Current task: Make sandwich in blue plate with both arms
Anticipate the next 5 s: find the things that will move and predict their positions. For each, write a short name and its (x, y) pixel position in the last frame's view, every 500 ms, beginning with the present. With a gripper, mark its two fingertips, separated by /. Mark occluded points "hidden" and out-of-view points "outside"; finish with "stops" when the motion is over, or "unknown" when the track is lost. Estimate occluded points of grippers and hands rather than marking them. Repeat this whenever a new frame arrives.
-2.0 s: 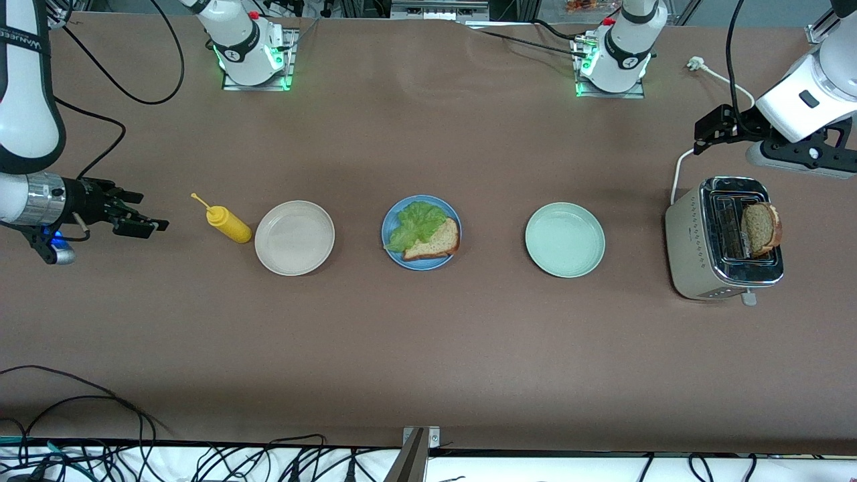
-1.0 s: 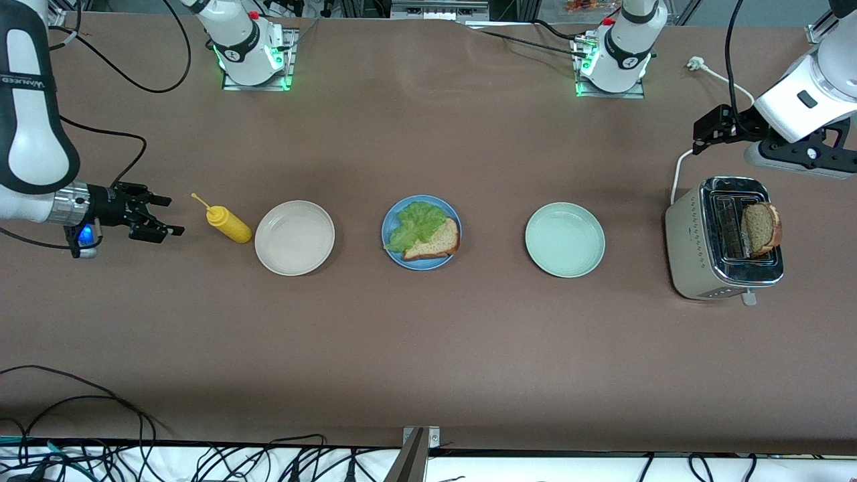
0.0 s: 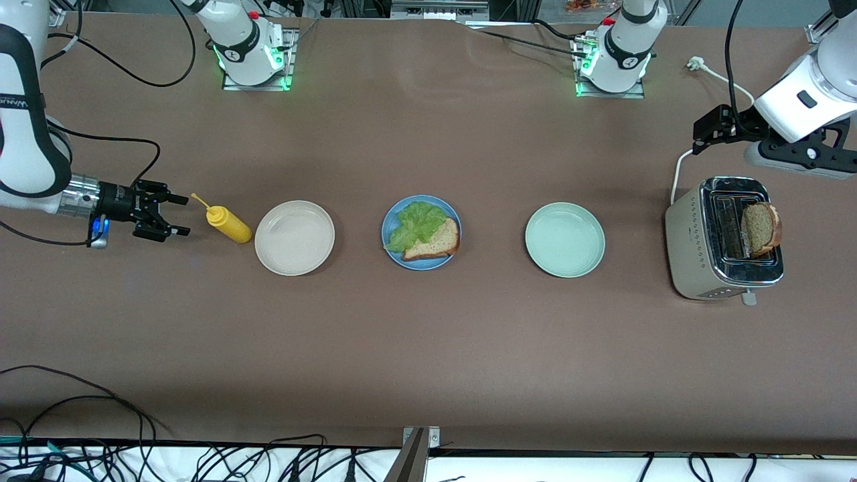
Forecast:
robot's right gripper: (187, 202)/(189, 230) (199, 200)/(197, 229) (202, 200)/(199, 230) (206, 200)/(203, 230) (222, 207)/(218, 237) (230, 209)/(226, 239) (238, 209)/(234, 238) (243, 217)/(241, 231) (237, 223)/(236, 227) (231, 218)/(231, 222) (241, 217)/(241, 221)

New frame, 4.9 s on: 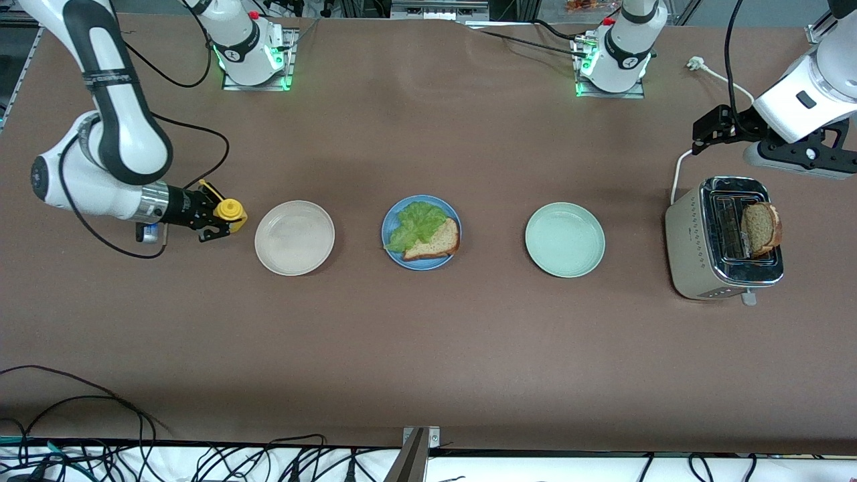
yellow mustard bottle: (229, 214) (252, 210) (276, 204) (304, 190) (305, 185) hidden (305, 178) (324, 181) (339, 196) (342, 207) (311, 206)
robot's right gripper: (239, 218)/(239, 221) (257, 213)/(257, 216) (273, 202)/(273, 206) (289, 184)/(288, 187) (286, 182)/(285, 185) (304, 177)/(303, 180) (314, 183)/(313, 186) (335, 185)/(333, 188) (350, 208)/(348, 211) (356, 209)/(355, 212) (333, 201)/(332, 204)

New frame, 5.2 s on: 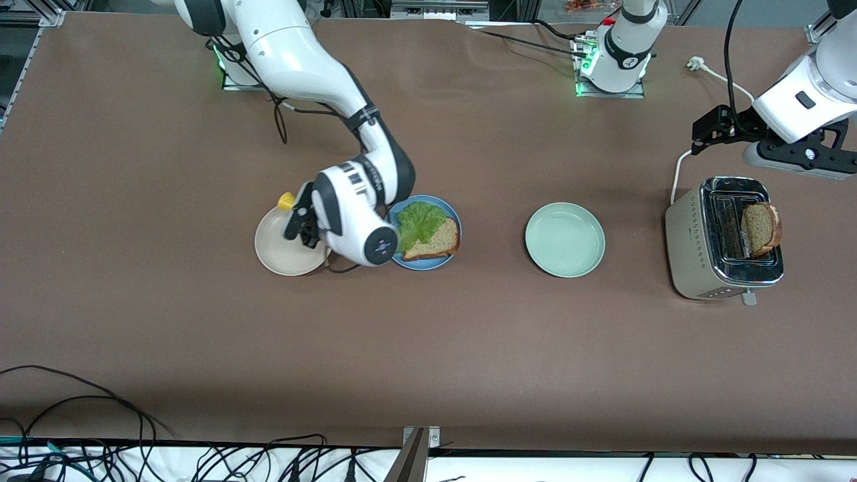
yellow mustard bottle: (297, 205) (251, 209) (205, 214) (171, 218) (167, 226) (186, 230) (200, 227) (206, 224) (200, 225) (193, 225) (191, 226)
robot's left gripper: (696, 150)/(750, 159) (696, 150)/(750, 159) (696, 150)/(750, 160) (698, 153)/(753, 163) (717, 176)/(769, 181) (733, 208)/(782, 209) (749, 232)/(797, 235) (760, 232)/(806, 238) (760, 233)/(803, 239) (763, 232)/(790, 236) (764, 228)/(774, 230)
robot's right gripper: (308, 211)/(306, 214) (257, 233)/(256, 237) (219, 229)/(218, 233) (166, 217)/(167, 221) (178, 230)/(179, 233) (201, 234)/(202, 238) (210, 220)/(211, 223) (219, 224)/(219, 227) (214, 226)/(214, 229) (204, 223)/(205, 242) (201, 219)/(203, 246)

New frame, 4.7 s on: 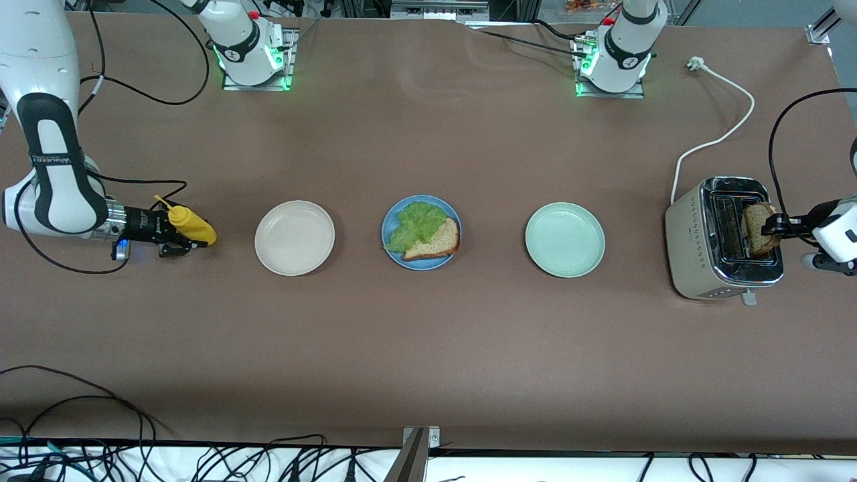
slice of toast: (758, 230) (758, 230) (762, 232) (772, 235) (782, 238) (784, 241) (711, 240) (606, 230) (525, 214) (472, 215) (437, 219)
robot's left gripper: (764, 231)/(783, 234) (766, 228)/(771, 229) (773, 230)/(778, 231) (795, 238)/(800, 239) (813, 242)/(818, 243) (805, 230)/(810, 231) (740, 235)/(745, 236) (609, 219)/(613, 220) (529, 200)/(533, 200) (475, 209)/(479, 210) (444, 214)/(448, 214)
robot's right gripper: (204, 222)/(205, 243) (199, 217)/(200, 248) (186, 216)/(188, 247) (156, 218)/(156, 250) (97, 206)/(96, 239) (41, 165)/(41, 198) outside (16, 126)/(50, 157) (69, 134)/(112, 156) (69, 125)/(120, 136) (59, 126)/(111, 135)

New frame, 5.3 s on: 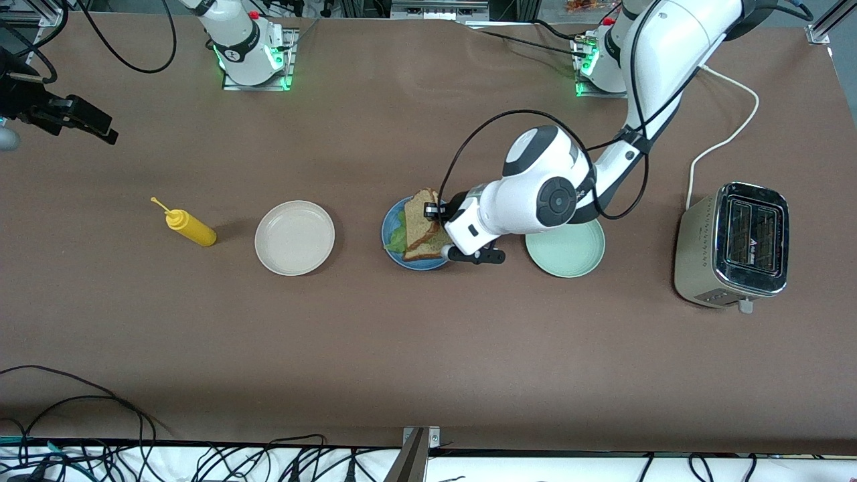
slice of toast: (422, 220) (400, 213) (407, 222) (411, 227) stops
robot's left gripper: (430, 214)/(434, 214) (406, 205)/(409, 206) (415, 215)/(418, 216) (431, 230)/(443, 234) (428, 231)/(461, 241) (444, 235)/(479, 245) (481, 224)/(521, 234) (533, 203)/(578, 211) (592, 178)/(643, 183) (684, 160)/(738, 168) (714, 150)/(770, 158)

